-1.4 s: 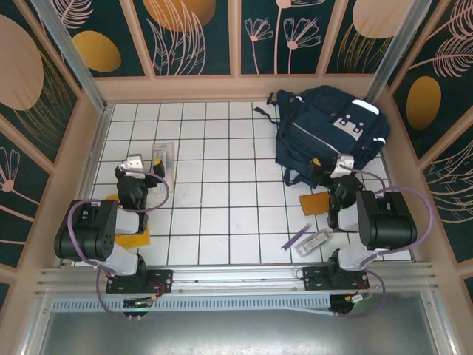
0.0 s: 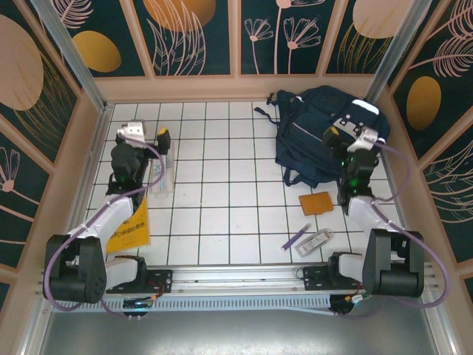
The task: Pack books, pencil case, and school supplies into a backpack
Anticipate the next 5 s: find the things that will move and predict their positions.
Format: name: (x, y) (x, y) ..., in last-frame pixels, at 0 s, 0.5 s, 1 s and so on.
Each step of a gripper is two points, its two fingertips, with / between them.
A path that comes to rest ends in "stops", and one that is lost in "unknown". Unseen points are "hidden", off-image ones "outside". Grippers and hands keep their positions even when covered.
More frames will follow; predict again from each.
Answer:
navy blue backpack: (329, 135) (330, 135) (332, 136) (314, 136) (248, 137) (207, 137) (205, 135) (212, 134) (222, 137) (229, 145) (236, 152)
clear plastic pencil case: (163, 169) hidden hidden hidden hidden (159, 186) stops
left gripper: (123, 128)/(163, 129) (144, 136)/(178, 140) (164, 143)/(193, 151) (175, 144)/(203, 157) (180, 133)/(209, 156) (194, 126)/(219, 153) (222, 126)/(237, 147) (234, 124)/(240, 133) (237, 131)/(239, 134) (237, 148)/(238, 151) (234, 160)/(235, 163)
right gripper: (333, 129)/(367, 129) (313, 130)/(335, 129) (293, 131)/(303, 129) (277, 130)/(279, 127) (272, 128)/(274, 124) (269, 130)/(270, 125) (266, 140)/(267, 135) (264, 148)/(265, 143) (263, 163)/(265, 158) (280, 154)/(281, 150) (286, 152)/(287, 147)

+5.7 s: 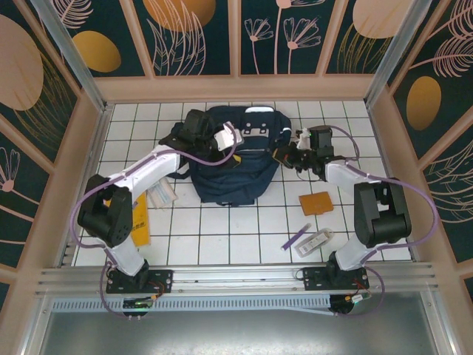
left gripper: (222, 135)/(239, 160) (239, 138)/(259, 174) (246, 160)/(249, 163) (242, 163)/(244, 166) (241, 167)/(243, 170) (239, 168)/(241, 171) (237, 165)/(239, 168) (238, 158)/(240, 161) (245, 152)/(247, 155) (250, 145)/(252, 148) (254, 136)/(256, 139)
right gripper: (273, 155)/(276, 152) (267, 157)/(269, 153) (267, 157)/(269, 153) (272, 163)/(274, 156) (295, 169)/(310, 162) (291, 179)/(304, 167) (284, 189)/(293, 178) (279, 190)/(283, 182) (277, 185)/(280, 179) (271, 184)/(274, 180) (264, 188)/(267, 183)

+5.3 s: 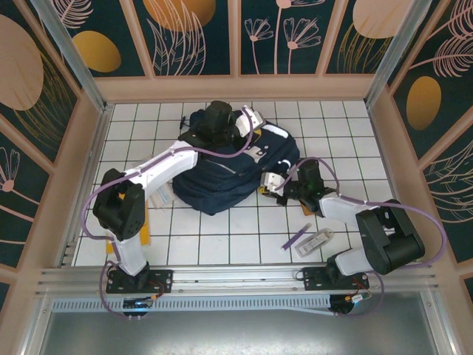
navy blue backpack: (234, 160) (236, 159) (235, 159) (236, 159) (236, 159) (236, 159) (236, 159) (236, 159) (241, 150) (247, 148) (250, 149)
left gripper: (256, 131)/(259, 134) (231, 138)/(249, 163) (238, 150)/(259, 180) (244, 153)/(262, 185) (249, 155)/(265, 189) (246, 149)/(265, 181) (243, 142)/(265, 174) (245, 174)/(251, 183) (250, 170)/(252, 173) (255, 161)/(257, 164) (258, 157)/(261, 160)
right gripper: (260, 190)/(263, 186) (265, 192)/(271, 177) (300, 148)/(318, 143) (300, 152)/(314, 147) (301, 156)/(311, 152) (310, 157)/(328, 154) (319, 159)/(345, 157) stops

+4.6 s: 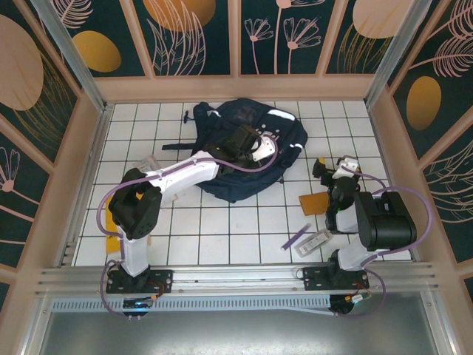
navy blue backpack: (248, 148) (251, 149) (253, 149) (257, 147) (260, 145) (262, 145) (264, 144) (265, 144) (269, 142) (271, 139) (268, 137)
left gripper: (256, 159)/(258, 162) (259, 156)/(261, 159) (262, 154)/(265, 157) (264, 147)/(266, 150) (266, 140)/(268, 143) (268, 135)/(270, 138) (272, 132)/(274, 135) (274, 132)/(277, 135) (276, 130)/(278, 133) (276, 124)/(279, 128) (265, 122)/(273, 134)
right gripper: (321, 159)/(349, 158) (321, 159)/(349, 158) (321, 159)/(349, 158) (304, 168)/(324, 163) (288, 178)/(299, 168) (287, 176)/(293, 170) (274, 178)/(278, 174) (260, 185)/(266, 177) (276, 178)/(289, 159) (303, 136)/(315, 129) (290, 142)/(298, 137)

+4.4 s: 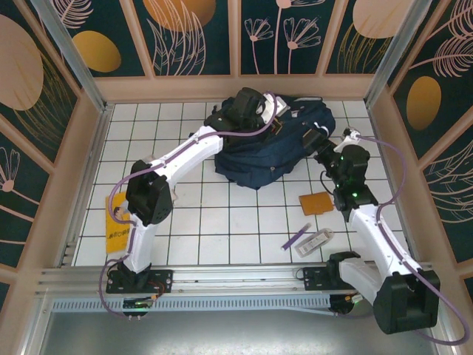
navy blue backpack: (271, 139) (269, 138) (266, 136) (264, 135) (265, 135) (266, 134) (273, 137) (275, 138) (281, 137) stops
left gripper: (278, 124)/(280, 127) (267, 123)/(274, 133) (256, 121)/(268, 139) (248, 123)/(262, 146) (250, 141)/(258, 153) (251, 158)/(253, 161) (241, 158)/(243, 161) (253, 147)/(262, 164) (253, 147)/(260, 164) (255, 149)/(261, 164) (263, 157)/(267, 164)
right gripper: (305, 135)/(318, 128) (293, 141)/(302, 135) (280, 146)/(286, 142) (269, 151)/(272, 148) (268, 150)/(271, 147) (266, 149)/(269, 146) (286, 150)/(289, 147) (286, 175)/(282, 151) (289, 165)/(289, 154) (288, 158)/(290, 154) (280, 155)/(282, 152)

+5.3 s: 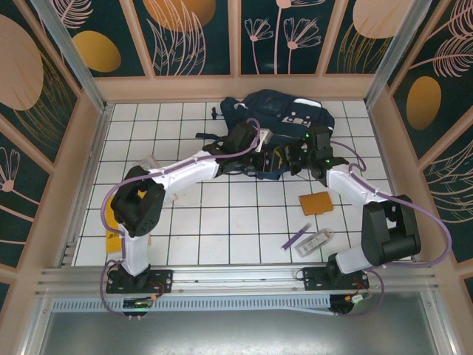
navy blue backpack: (278, 134) (280, 135) (283, 137) (286, 141) (287, 144) (282, 142) (277, 140) (275, 139) (274, 139) (272, 144) (274, 145)
left gripper: (268, 161)/(271, 164) (259, 161)/(261, 164) (256, 163)/(258, 166) (261, 167)/(264, 170) (263, 168)/(265, 171) (248, 159)/(250, 162) (233, 149)/(235, 152) (236, 141)/(241, 154) (252, 137)/(261, 162) (251, 158)/(253, 166) (246, 125)/(254, 144)
right gripper: (276, 154)/(278, 151) (280, 154)/(282, 151) (282, 158)/(284, 155) (280, 167)/(282, 163) (279, 173)/(280, 169) (282, 170)/(284, 166) (285, 167)/(287, 164) (286, 164)/(289, 161) (286, 163)/(288, 160) (293, 173)/(284, 159) (308, 178)/(294, 159)

